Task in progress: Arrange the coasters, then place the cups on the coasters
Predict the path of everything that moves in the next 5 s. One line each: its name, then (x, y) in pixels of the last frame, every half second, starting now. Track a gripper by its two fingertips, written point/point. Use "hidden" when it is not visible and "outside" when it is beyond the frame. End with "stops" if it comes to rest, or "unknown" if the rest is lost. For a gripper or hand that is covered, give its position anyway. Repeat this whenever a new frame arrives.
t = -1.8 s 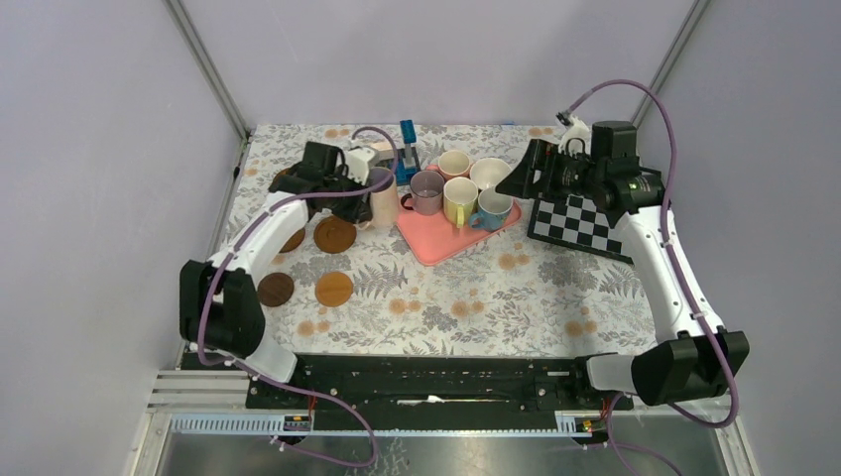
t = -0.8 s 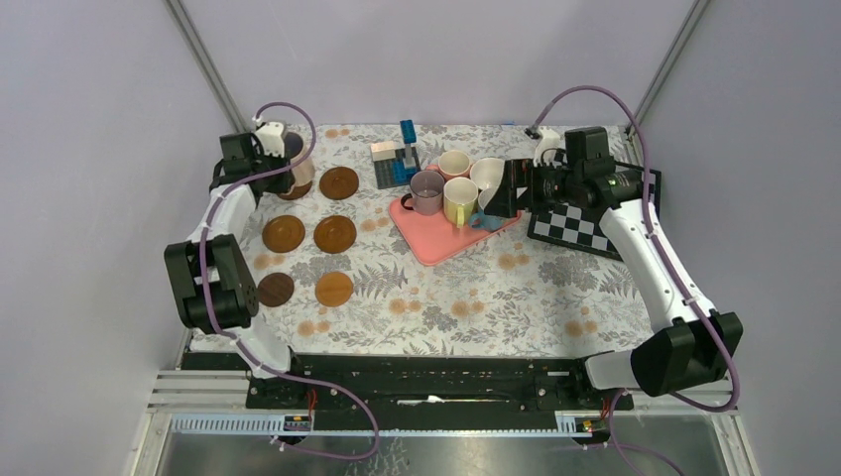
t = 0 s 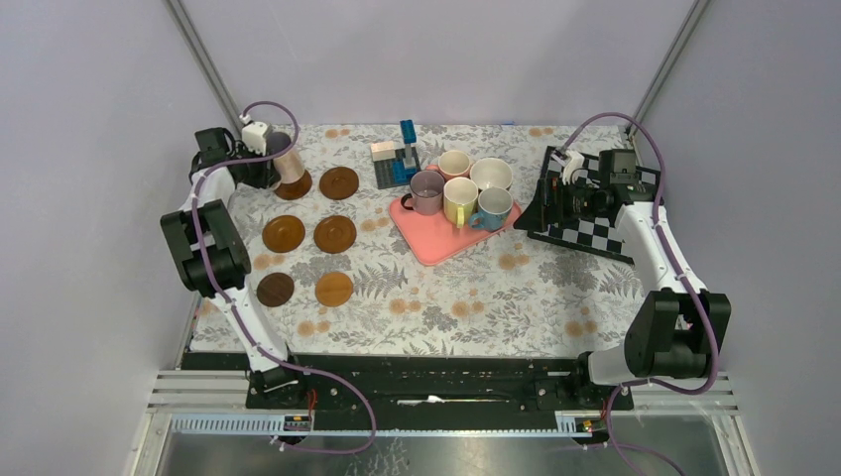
robot's left gripper: (274, 174)/(279, 176) (277, 183)/(282, 186) (276, 183)/(281, 185) (274, 181)/(280, 184) (270, 179)/(282, 184) (252, 167)/(280, 180) (248, 136)/(282, 147) (346, 158)/(370, 179) (391, 196)/(406, 208) (411, 196)/(419, 205) (414, 202)/(417, 206)

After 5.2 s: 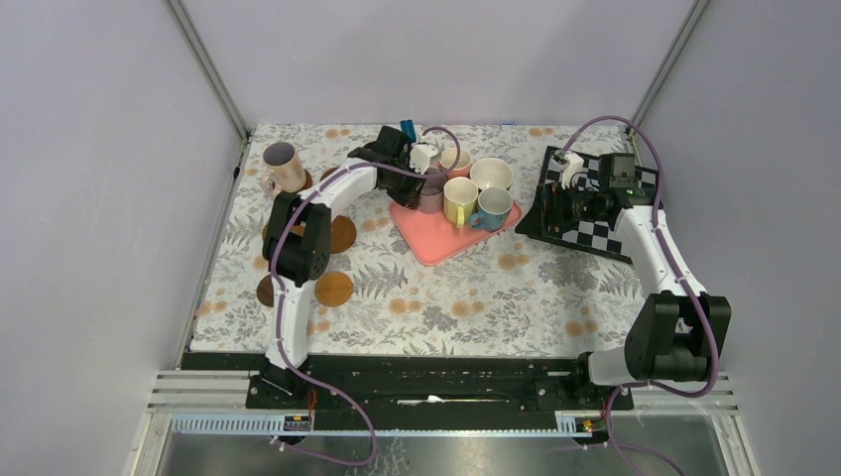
mauve mug with dark handle: (426, 192) (422, 202) (411, 196) (365, 168) (340, 174) (336, 173) stops
robot's left gripper: (415, 203)/(418, 206) (406, 213)/(409, 216) (397, 208)/(401, 210) (355, 184)/(359, 185) (327, 189)/(331, 190) (327, 186)/(331, 187) (326, 184)/(330, 185) (326, 184)/(331, 186) (322, 182)/(332, 186) (314, 181)/(326, 186) (310, 182)/(325, 188)

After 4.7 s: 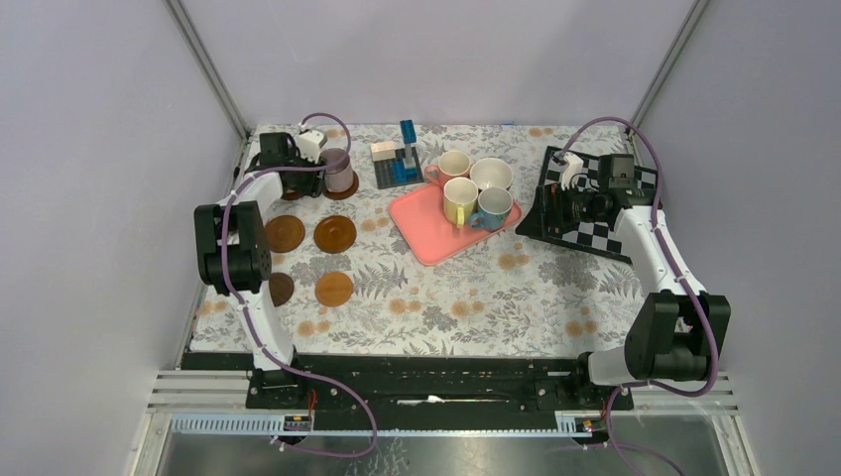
robot's left gripper: (313, 183)/(325, 188) (303, 174)/(325, 183) (331, 166)/(354, 181) (405, 192)/(436, 207) (434, 211)/(465, 223) (443, 209)/(469, 220) (444, 212)/(460, 219) (441, 211)/(456, 217) (443, 213)/(457, 219) (445, 216)/(453, 218) (440, 214)/(444, 216)
robot's right gripper: (517, 230)/(538, 223) (517, 230)/(538, 223) (519, 230)/(542, 223) (528, 225)/(556, 222) stops

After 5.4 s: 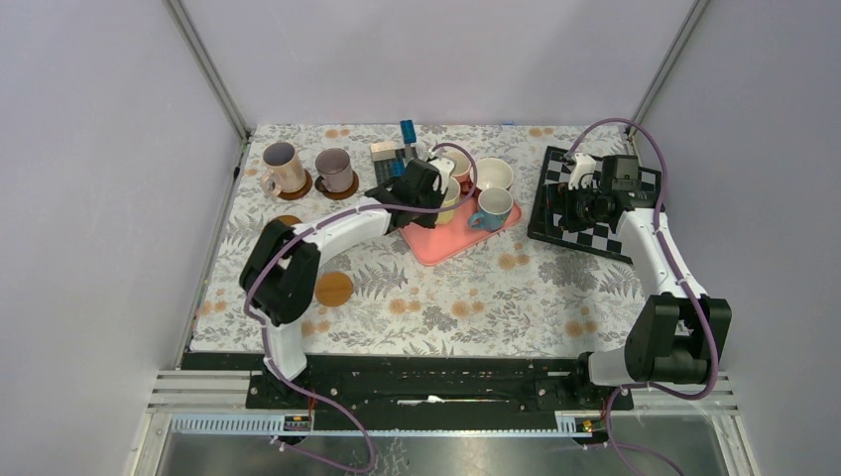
yellow mug: (444, 200) (397, 184) (321, 199) (284, 212) (277, 221) (276, 220) (276, 220) (275, 220) (275, 220) (275, 220) hidden
robot's left gripper: (431, 214)/(435, 216) (387, 202)/(391, 205) (303, 221)/(307, 222) (270, 236)/(275, 237) (267, 236)/(271, 238) (266, 236)/(270, 238) (265, 235)/(270, 237) (256, 228)/(273, 236) (250, 228)/(278, 241) (228, 204)/(262, 219) (248, 200)/(280, 217)

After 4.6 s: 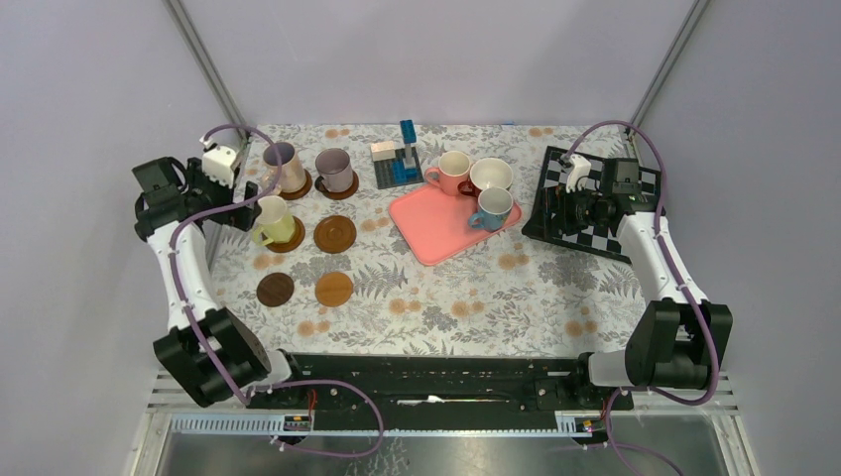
pink mug: (451, 172) (451, 172) (451, 172) (451, 172) (451, 172) (451, 172) (450, 174) (442, 182) (422, 181) (363, 180) (310, 236)
robot's left gripper: (225, 193)/(262, 209) (264, 202)/(295, 219) (380, 175)/(402, 198) (416, 172)/(433, 194) (423, 175)/(437, 195) (434, 183)/(439, 192) (438, 186)/(443, 193) (433, 197)/(435, 200) (417, 200)/(420, 202) (348, 201)/(351, 203) (297, 262)/(300, 264)

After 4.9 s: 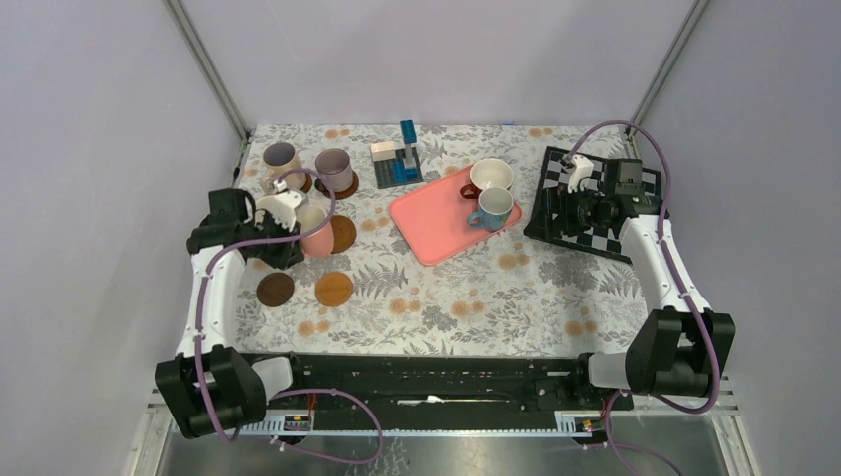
pink mug: (314, 233) (281, 260) (267, 272) (266, 277) stops
robot's left gripper: (301, 254)/(304, 256) (269, 282)/(273, 284) (252, 294)/(256, 297) (251, 295)/(255, 297) (254, 296)/(257, 299) (256, 297)/(259, 299) (248, 294)/(263, 306) (233, 300)/(259, 321) (220, 296)/(247, 318) (202, 270)/(230, 296) (258, 184)/(285, 213)

